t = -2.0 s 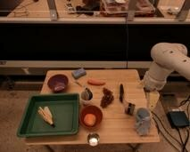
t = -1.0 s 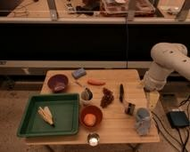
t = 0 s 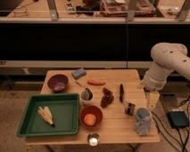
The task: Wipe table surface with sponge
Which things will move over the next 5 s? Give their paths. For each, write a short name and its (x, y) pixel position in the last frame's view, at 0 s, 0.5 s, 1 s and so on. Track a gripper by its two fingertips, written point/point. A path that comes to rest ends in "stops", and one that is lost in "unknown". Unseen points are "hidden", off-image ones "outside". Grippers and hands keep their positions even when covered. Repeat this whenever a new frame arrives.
robot's right gripper: (147, 107)/(138, 88) (136, 103)/(126, 85) (112, 90)/(103, 73) (90, 76)/(82, 58) (80, 69)/(73, 51) (81, 69)/(74, 51) (82, 62)/(75, 46) (83, 59)/(75, 44) (84, 64)/(75, 49) (82, 66)/(73, 51) (81, 68)/(72, 55)

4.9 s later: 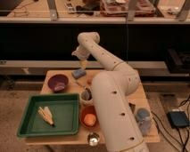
robot's right gripper: (81, 68)/(72, 54) (80, 70)/(71, 57) (79, 73)/(70, 60) (79, 75)/(70, 63) (79, 76)/(70, 64) (79, 77)/(70, 65) (79, 78)/(70, 66) (79, 78)/(70, 67) (78, 79)/(71, 66) (77, 79)/(70, 67) (76, 78)/(71, 70)

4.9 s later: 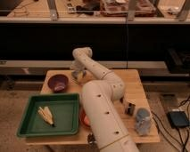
blue sponge: (79, 73) (79, 73) (80, 70) (91, 69) (100, 68) (103, 72) (107, 76) (110, 82) (114, 86) (117, 86) (120, 82)
robot's right gripper: (77, 79)/(70, 69) (74, 75)/(73, 73) (75, 72)/(75, 71) (86, 67)/(86, 66) (94, 68)/(93, 67) (93, 69)/(93, 68) (99, 74)/(99, 73) (106, 80)/(106, 79) (107, 85)/(107, 84) (110, 84)/(110, 83) (114, 81)/(114, 80)

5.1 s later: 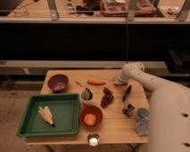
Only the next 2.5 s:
blue sponge: (121, 82) (114, 79) (115, 81) (118, 85) (121, 85) (120, 81)
robot's right gripper: (114, 80)/(114, 79) (108, 78)/(108, 77) (105, 79)/(105, 78) (112, 83)/(112, 82) (115, 84)/(115, 83) (114, 79)/(114, 78)

